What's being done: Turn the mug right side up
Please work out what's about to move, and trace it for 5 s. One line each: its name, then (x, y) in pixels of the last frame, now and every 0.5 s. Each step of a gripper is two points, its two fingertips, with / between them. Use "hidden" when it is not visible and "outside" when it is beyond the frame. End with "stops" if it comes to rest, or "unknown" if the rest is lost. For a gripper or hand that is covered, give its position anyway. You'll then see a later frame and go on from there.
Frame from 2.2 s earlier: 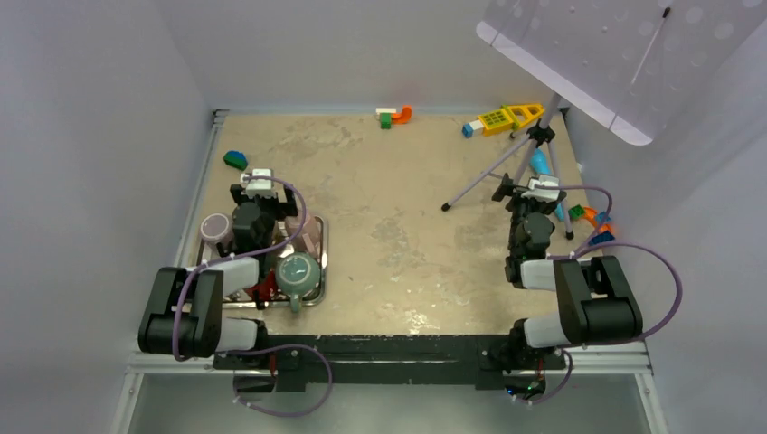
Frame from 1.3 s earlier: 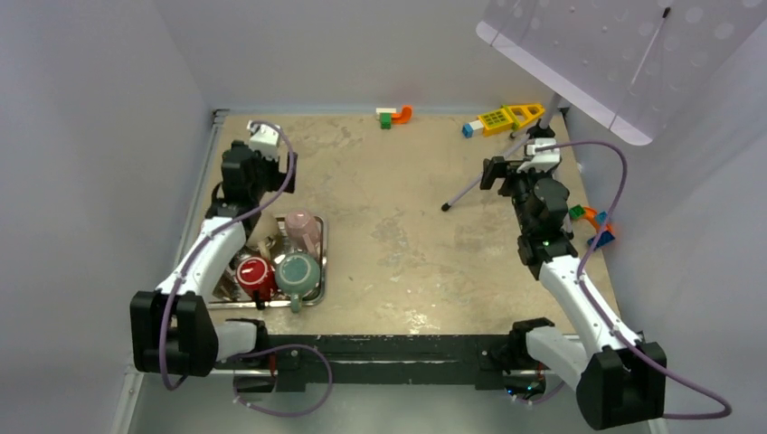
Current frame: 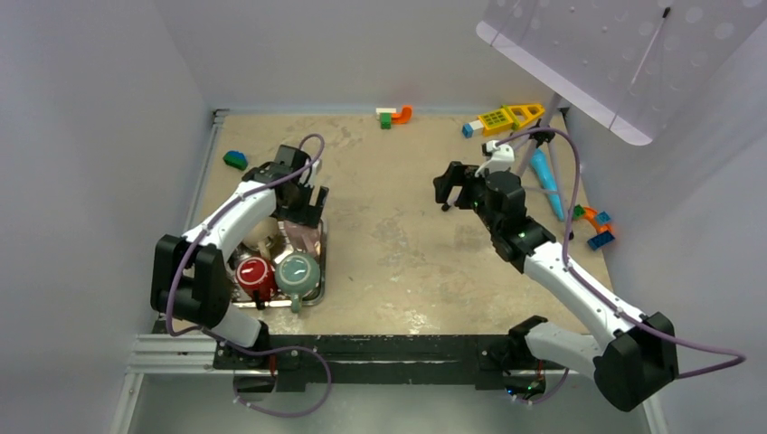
pink mug: (303, 233) (306, 226) (316, 199) (325, 142) (319, 103) (320, 94) (322, 91) (341, 120) (367, 163) (389, 166) (393, 173)
robot's left gripper: (284, 218)/(315, 226) (287, 223)/(315, 231) (296, 189)/(324, 194) (294, 134)/(324, 140) (287, 91)/(318, 100) (294, 91)/(322, 96) (299, 91)/(326, 97) (302, 107)/(329, 117) (288, 146)/(322, 156) (278, 175)/(313, 183) (272, 209)/(305, 219)
robot's right gripper: (435, 180)/(468, 180) (430, 181)/(463, 182) (391, 165)/(418, 154) (366, 138)/(376, 147) (362, 114)/(361, 135) (341, 115)/(339, 130) (336, 115)/(334, 123) (344, 125)/(344, 127) (375, 172)/(378, 173) (398, 182)/(402, 180) (400, 185)/(404, 184)

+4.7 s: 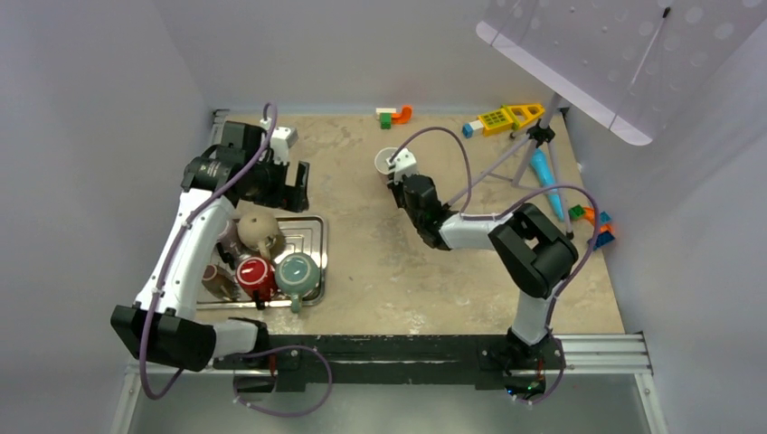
green mug: (297, 277) (297, 277) (297, 277) (297, 277) (298, 255) (301, 244) (301, 242) (302, 240) (313, 226) (343, 187) (359, 164)
robot's left gripper: (273, 198)/(307, 205) (274, 220)/(306, 233) (277, 251)/(304, 271) (279, 261)/(299, 287) (282, 242)/(302, 268) (276, 226)/(309, 236) (283, 261)/(307, 261) (295, 265)/(305, 265) (306, 257)/(313, 256) (339, 220)/(344, 219) (355, 190)/(358, 188)
robot's right gripper: (396, 181)/(400, 179) (401, 194)/(405, 193) (392, 196)/(420, 190) (399, 195)/(430, 189) (393, 202)/(424, 195) (390, 206)/(422, 198) (407, 207)/(439, 204) (412, 206)/(445, 204) (412, 203)/(446, 198) (400, 181)/(427, 170) (391, 179)/(404, 166)

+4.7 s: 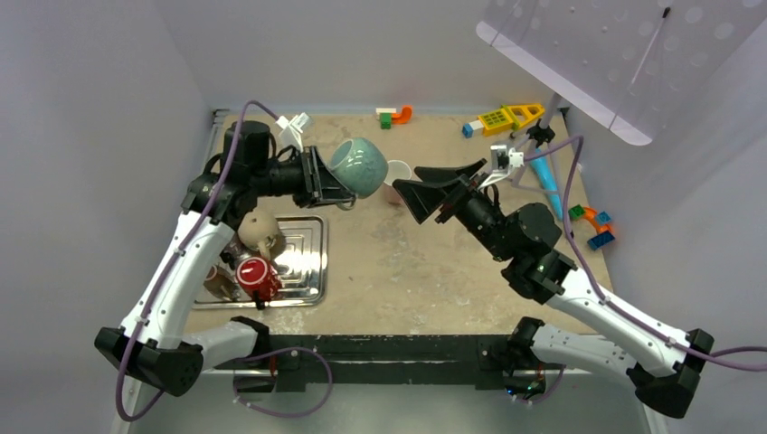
green mug: (357, 168) (361, 160) (364, 156) (366, 154) (369, 153) (391, 181) (415, 229) (421, 251) stops
robot's left gripper: (351, 196)/(354, 194) (356, 186)/(359, 184) (355, 184)/(358, 182) (355, 186)/(358, 184) (359, 187)/(361, 185) (327, 198)/(354, 199) (271, 206)/(305, 223) (253, 230)/(282, 245) (249, 239)/(277, 251) (253, 250)/(278, 258) (270, 235)/(292, 241)
robot's right gripper: (395, 180)/(415, 167) (383, 181)/(395, 171) (372, 181)/(382, 176) (375, 175)/(389, 172) (365, 157)/(368, 155) (373, 173)/(374, 173) (399, 250)/(400, 250) (402, 253)/(403, 252) (392, 236)/(408, 233) (393, 224)/(410, 222) (395, 223)/(412, 220)

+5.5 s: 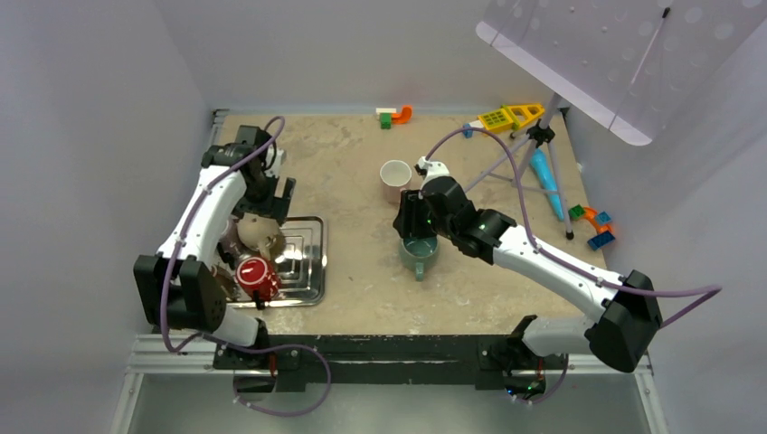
beige mug: (260, 233) (260, 233) (270, 235) (286, 239) (287, 239) (289, 236) (295, 222) (327, 178) (351, 153) (371, 157) (432, 195)
robot's left gripper: (244, 217)/(281, 224) (246, 221)/(281, 223) (261, 225)/(295, 231) (258, 210)/(293, 217) (276, 252)/(303, 246) (282, 253)/(296, 250) (287, 244)/(293, 243) (326, 205)/(331, 203) (342, 176)/(344, 174) (351, 188)/(353, 186) (285, 196)/(320, 201)
robot's right gripper: (395, 223)/(412, 220) (396, 222)/(413, 220) (397, 222)/(413, 219) (396, 221)/(413, 218) (397, 223)/(414, 221) (400, 224)/(416, 222) (404, 220)/(421, 218) (385, 180)/(405, 173) (373, 162)/(383, 160) (349, 157)/(350, 157) (419, 178)/(421, 178)

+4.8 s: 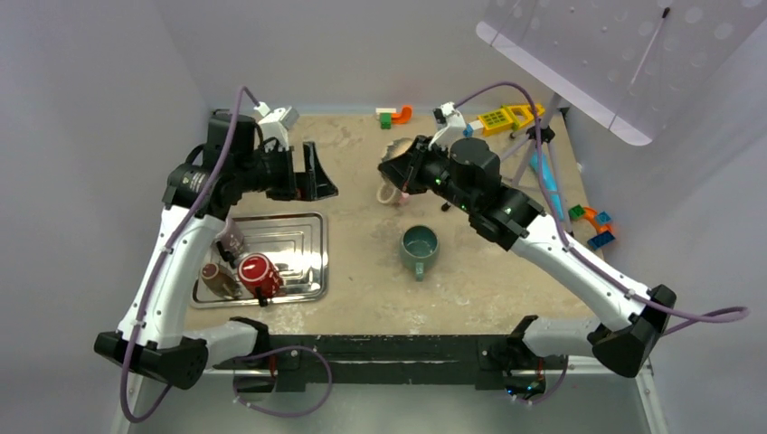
beige mug: (401, 164) (481, 244) stops
red mug: (259, 275) (259, 275) (258, 276) (263, 272) (277, 246) (281, 238) (282, 236) (282, 235) (289, 225) (322, 186) (338, 157)
robot's left gripper: (307, 189)/(337, 190) (250, 225)/(285, 238) (242, 258)/(273, 274) (249, 264)/(271, 277) (267, 227)/(292, 239) (254, 217)/(289, 222) (259, 260)/(293, 253) (277, 253)/(287, 251) (283, 250)/(287, 249) (319, 206)/(322, 205) (335, 190)/(337, 189)
robot's right gripper: (384, 164)/(385, 164) (466, 254)/(468, 255) (457, 244)/(468, 247) (458, 222)/(478, 226) (461, 214)/(481, 218) (462, 214)/(482, 218) (461, 213)/(482, 217) (461, 213)/(481, 216) (460, 209)/(480, 212) (420, 180)/(443, 177) (363, 152)/(374, 142)

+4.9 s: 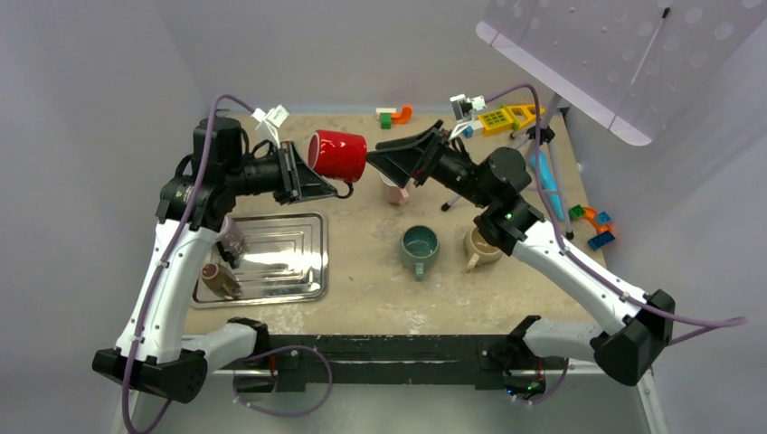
red mug: (338, 157) (342, 155) (352, 156) (352, 203) (361, 222) (367, 228) stops
robot's left gripper: (334, 191)/(336, 190) (337, 189)/(339, 189) (331, 195)/(346, 193) (235, 197)/(274, 200) (201, 217)/(241, 217) (189, 247)/(228, 237) (201, 255)/(221, 248) (212, 253)/(223, 249) (215, 252)/(215, 252) (229, 243)/(229, 243) (204, 233)/(226, 228)
robot's right gripper: (367, 153)/(378, 144) (361, 153)/(370, 147) (345, 168)/(345, 167) (334, 196)/(336, 196) (350, 233)/(352, 232) (350, 230)/(359, 223) (345, 219)/(358, 212) (347, 217)/(360, 209) (355, 227)/(367, 219) stops

